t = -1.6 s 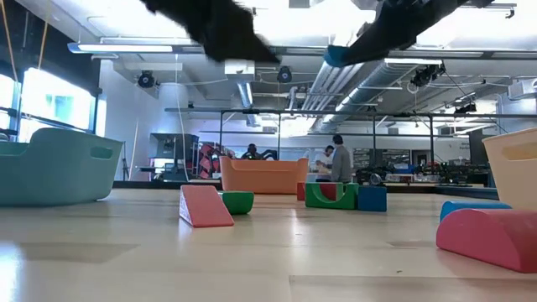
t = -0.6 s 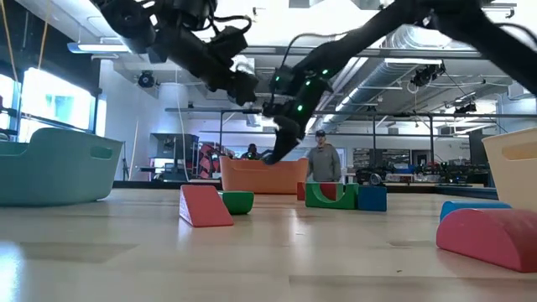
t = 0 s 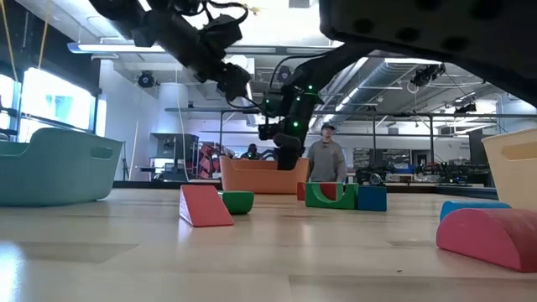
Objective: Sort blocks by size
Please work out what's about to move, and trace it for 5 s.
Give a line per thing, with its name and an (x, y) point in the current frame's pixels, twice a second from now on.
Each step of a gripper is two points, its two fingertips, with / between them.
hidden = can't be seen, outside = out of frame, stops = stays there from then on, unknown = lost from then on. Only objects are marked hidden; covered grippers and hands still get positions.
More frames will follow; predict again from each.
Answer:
robot's left gripper: (232, 81)/(245, 92) (211, 49)/(227, 55) (205, 64)/(217, 62) (232, 131)/(237, 122) (237, 145)/(238, 145) (241, 143)/(242, 146) (243, 145)/(245, 148) (243, 144)/(246, 147) (252, 146)/(261, 147) (265, 137)/(279, 134) (268, 131)/(281, 129)
robot's right gripper: (279, 178)/(281, 179) (280, 118)/(284, 122) (333, 104)/(326, 110) (350, 93)/(341, 102) (356, 91)/(346, 102) (367, 72)/(355, 88) (362, 86)/(354, 96) (361, 85)/(353, 95) (368, 127)/(353, 131) (347, 166)/(338, 163) (322, 184)/(312, 178)

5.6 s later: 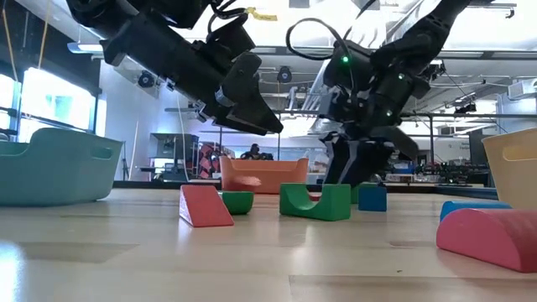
red half-round block: (245, 184) (216, 188) stops
small green block: (362, 193) (362, 193) (360, 188) (359, 164) (404, 117) hidden hidden hidden hidden hidden hidden
robot's left gripper: (267, 131)/(281, 129) (267, 132)/(280, 130) (267, 132)/(281, 130) (268, 131)/(281, 129) (267, 132)/(280, 130) (267, 131)/(281, 130) (268, 131)/(281, 130) (268, 131)/(281, 130) (273, 126)/(286, 123) (282, 119)/(295, 113) (261, 74)/(272, 67)
robot's right gripper: (338, 192)/(326, 189) (367, 177)/(355, 174) (369, 199)/(361, 197) (360, 199)/(358, 199) (414, 120)/(412, 121) outside outside outside (527, 87)/(511, 90) (392, 127)/(391, 124) (339, 119)/(340, 123)

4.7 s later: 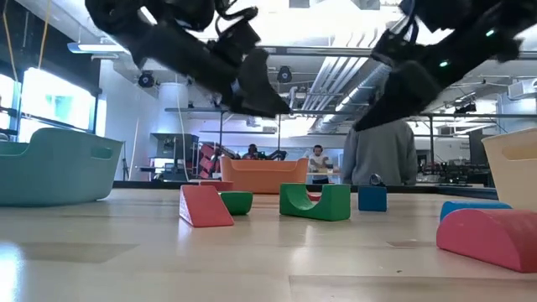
red arch block: (315, 194) (315, 194) (315, 194) (315, 194) (315, 194) (315, 194) (315, 194) (323, 181) (190, 142) (56, 102) hidden
robot's left gripper: (276, 114)/(289, 111) (261, 54)/(272, 46) (263, 40)/(274, 26) (304, 134)/(316, 128) (296, 164)/(308, 161) (292, 183)/(310, 178) (298, 198)/(311, 195) (311, 179)/(312, 178) (248, 65)/(248, 65) (50, 88)/(51, 88) outside
robot's right gripper: (353, 128)/(353, 128) (336, 128)/(337, 129) (322, 131)/(321, 130) (334, 97)/(336, 95) (337, 98)/(338, 99) (337, 93)/(338, 98) (340, 83)/(338, 90) (348, 40)/(341, 57) (365, 4)/(354, 27) (364, 7)/(354, 28) (365, 10)/(354, 31)

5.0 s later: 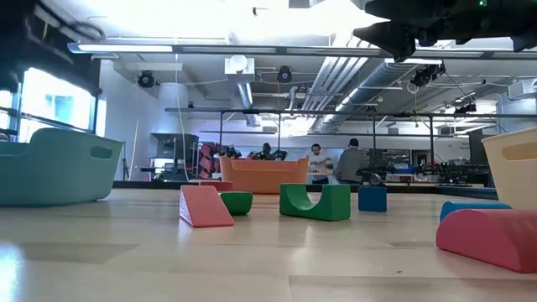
robot's left gripper: outside (13, 158)/(12, 160) (28, 129)/(18, 138) (169, 86)/(173, 88) (248, 30)/(252, 11) (255, 109)/(260, 102) (261, 70)/(265, 67) (273, 81)/(282, 71) (260, 93)/(267, 86) (226, 119)/(230, 112) (226, 122)/(231, 116)
robot's right gripper: (365, 10)/(354, 31) (365, 9)/(354, 31) (365, 12)/(354, 34) (366, 31)/(355, 52) (356, 61)/(349, 76) (350, 83)/(345, 96) (348, 76)/(343, 90) (348, 75)/(343, 90) (348, 75)/(343, 91) (348, 76)/(343, 91) (387, 116)/(360, 116)

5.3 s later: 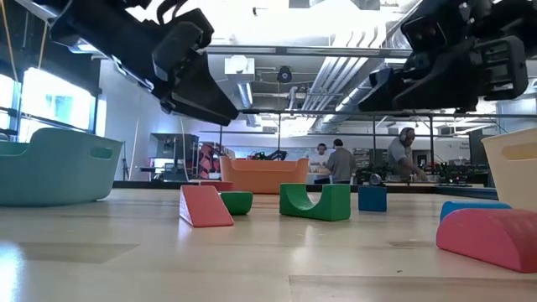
green arch block: (315, 202) (315, 202) (315, 202) (315, 202) (319, 202) (318, 199) (317, 195) (321, 147) (324, 98) (326, 63) (328, 65)
robot's left gripper: (230, 122)/(238, 116) (237, 117)/(245, 109) (240, 107)/(250, 100) (249, 80)/(261, 71) (253, 67)/(266, 58) (252, 69)/(265, 60) (253, 69)/(265, 61) (265, 63)/(271, 55) (317, 41)/(321, 46) (323, 61)/(329, 71) (324, 68)/(326, 70)
robot's right gripper: (393, 106)/(360, 108) (368, 127)/(322, 128) (367, 180)/(315, 178) (367, 198)/(315, 188) (363, 209)/(327, 204) (346, 208)/(329, 206) (345, 195)/(331, 194) (342, 102)/(339, 103) (347, 57)/(343, 59) stops

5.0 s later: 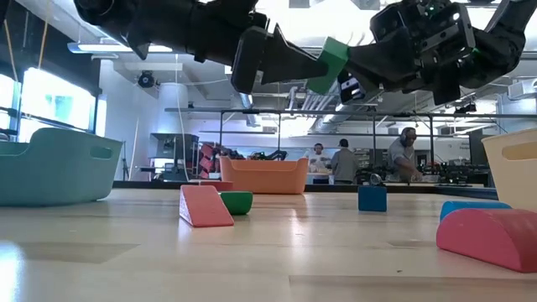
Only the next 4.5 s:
green arch block: (328, 65) (310, 53) (177, 76) (37, 129) hidden hidden hidden hidden hidden hidden
robot's left gripper: (324, 68)/(326, 70) (317, 55)/(318, 56) (190, 63)/(190, 63) (15, 131)/(15, 131) (14, 150)/(11, 150) (24, 128)/(16, 127) (205, 57)/(208, 52) (271, 76)/(278, 74) (276, 99)/(285, 99) (277, 101)/(285, 100)
robot's right gripper: (345, 55)/(341, 57) (354, 16)/(331, 36) outside outside/(338, 17) outside/(338, 22) (360, 38)/(335, 59) (384, 121)/(355, 127) (372, 153)/(342, 150) (394, 205)/(345, 197) (386, 213)/(358, 211)

